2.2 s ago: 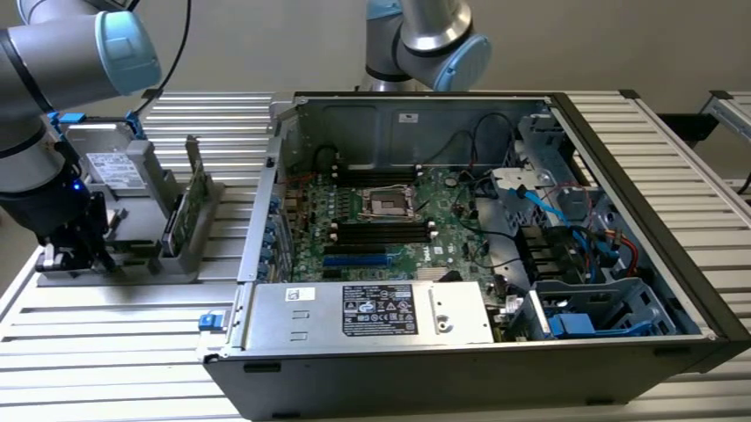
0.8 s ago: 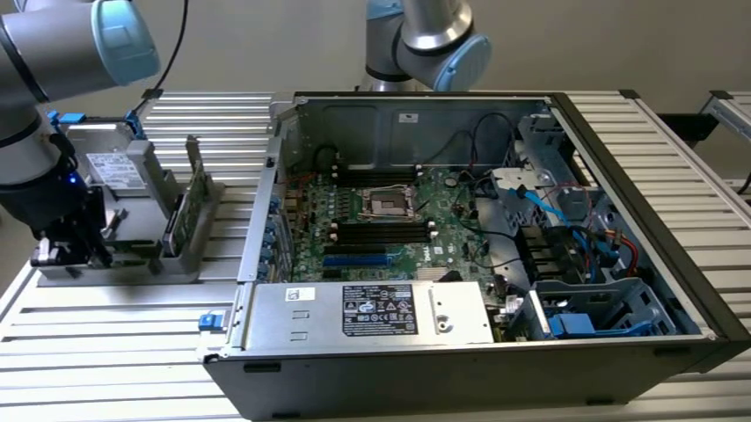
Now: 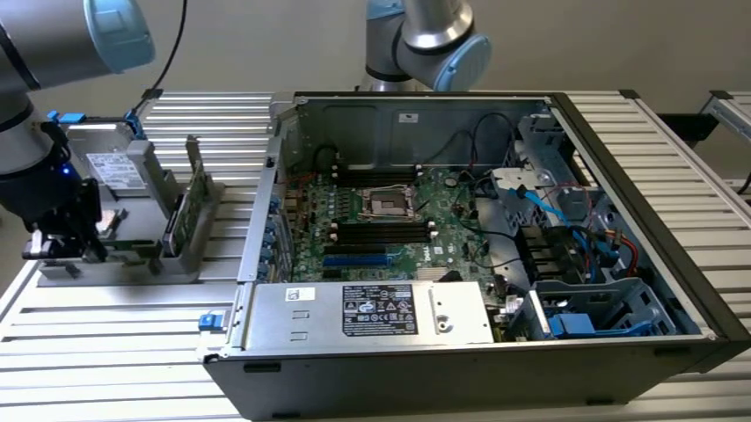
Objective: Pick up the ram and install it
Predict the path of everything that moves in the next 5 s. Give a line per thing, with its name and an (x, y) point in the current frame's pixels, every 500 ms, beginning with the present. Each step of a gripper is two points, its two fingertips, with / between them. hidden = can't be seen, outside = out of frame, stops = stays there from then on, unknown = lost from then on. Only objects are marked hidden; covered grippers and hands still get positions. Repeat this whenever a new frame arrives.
green RAM stick: (89, 256) (82, 250) (75, 240) (70, 229) (66, 218) (65, 206) (71, 198) (78, 192) (86, 185) (94, 178) (105, 169)
gripper: (94, 256)/(93, 258) (87, 248)/(86, 250) (79, 237)/(78, 239) (75, 227)/(73, 229) (74, 216)/(72, 219) (74, 205)/(73, 207) (79, 197)/(78, 199) (87, 190)/(86, 192) (97, 183)/(95, 186) (106, 176)/(105, 178) (116, 168)/(115, 170)

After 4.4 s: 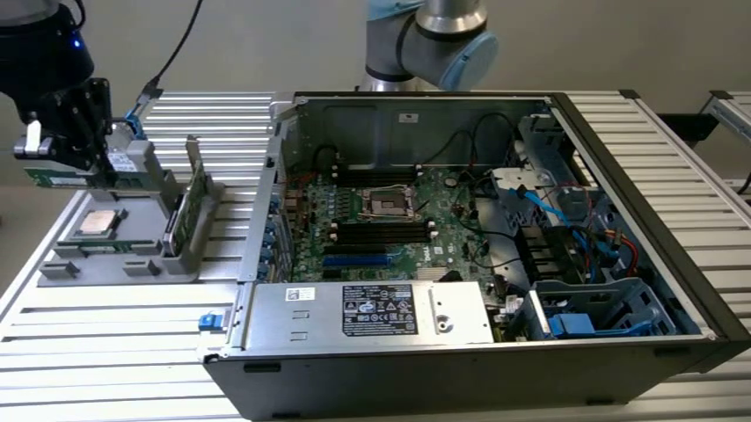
green RAM stick: (92, 179) (103, 171) (116, 164) (133, 160) (149, 156) (170, 154) (190, 153) (209, 152) (235, 152) (255, 152) (280, 151)
gripper: (104, 177)/(103, 180) (114, 170)/(113, 172) (125, 162)/(123, 165) (137, 156)/(135, 159) (157, 154)/(155, 156) (178, 153)/(177, 155) (200, 152)/(199, 154) (222, 152)/(221, 154) (244, 151)/(243, 153) (265, 151)/(265, 153) (287, 150)/(287, 153)

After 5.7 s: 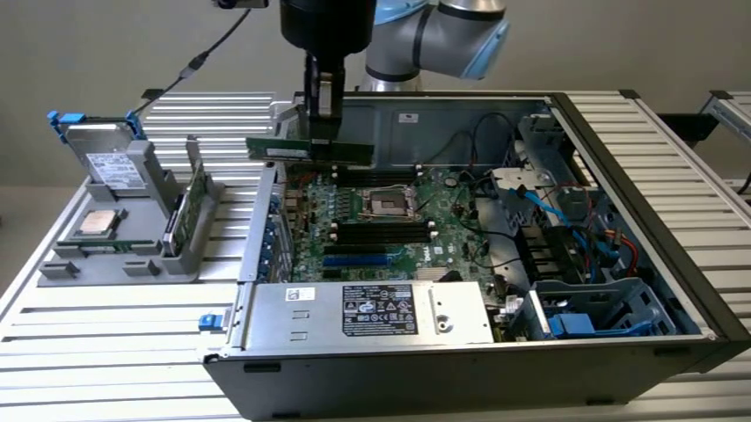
green RAM stick: (310, 151) (331, 150) (352, 150) (370, 150) (383, 150) (386, 152) (386, 154) (386, 156) (386, 158) stops
gripper: (317, 150)/(317, 152) (338, 150)/(339, 152) (360, 149)/(360, 151) (381, 149)/(381, 151) (394, 149)/(395, 151) (394, 152)/(395, 154) (394, 156)/(394, 159) stops

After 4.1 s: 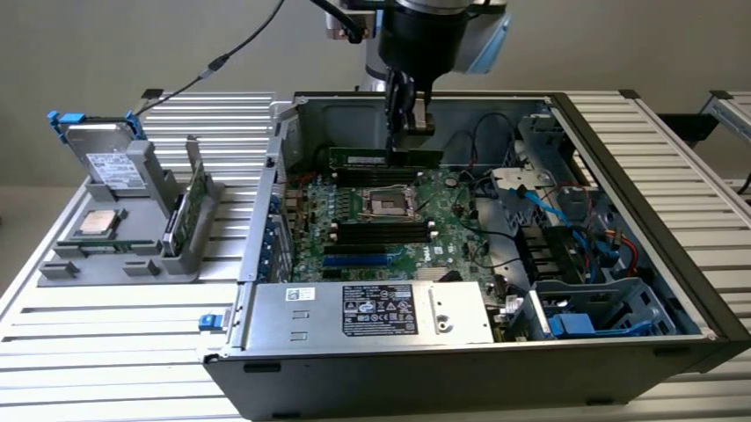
green RAM stick: (386, 158) (387, 161) (388, 164) (389, 167) (391, 169) stops
gripper: (394, 157)/(394, 159) (394, 157)/(395, 159) (396, 159)/(396, 161) (397, 163)/(398, 165) (397, 167)/(398, 169) stops

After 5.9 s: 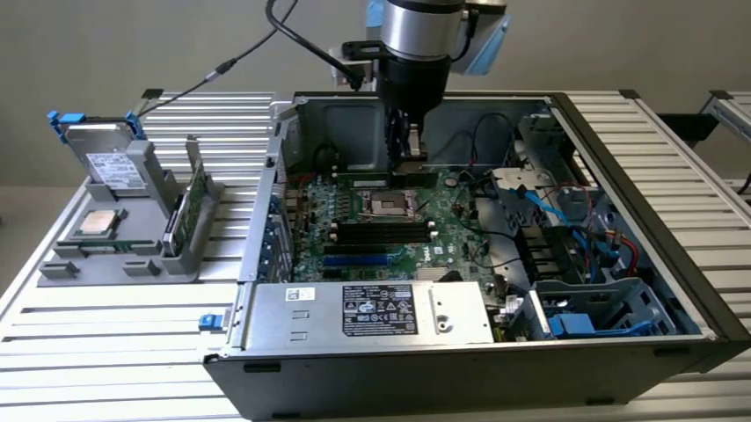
green RAM stick: (387, 182) (386, 186) (385, 191) (384, 196) (384, 201) (384, 206) (384, 210) (384, 214) stops
gripper: (394, 180)/(394, 182) (392, 186)/(393, 187) (391, 191)/(392, 192) (390, 195)/(391, 197) (390, 200)/(390, 202) (389, 205)/(390, 207) (389, 209)/(390, 211) (389, 213)/(389, 215) stops

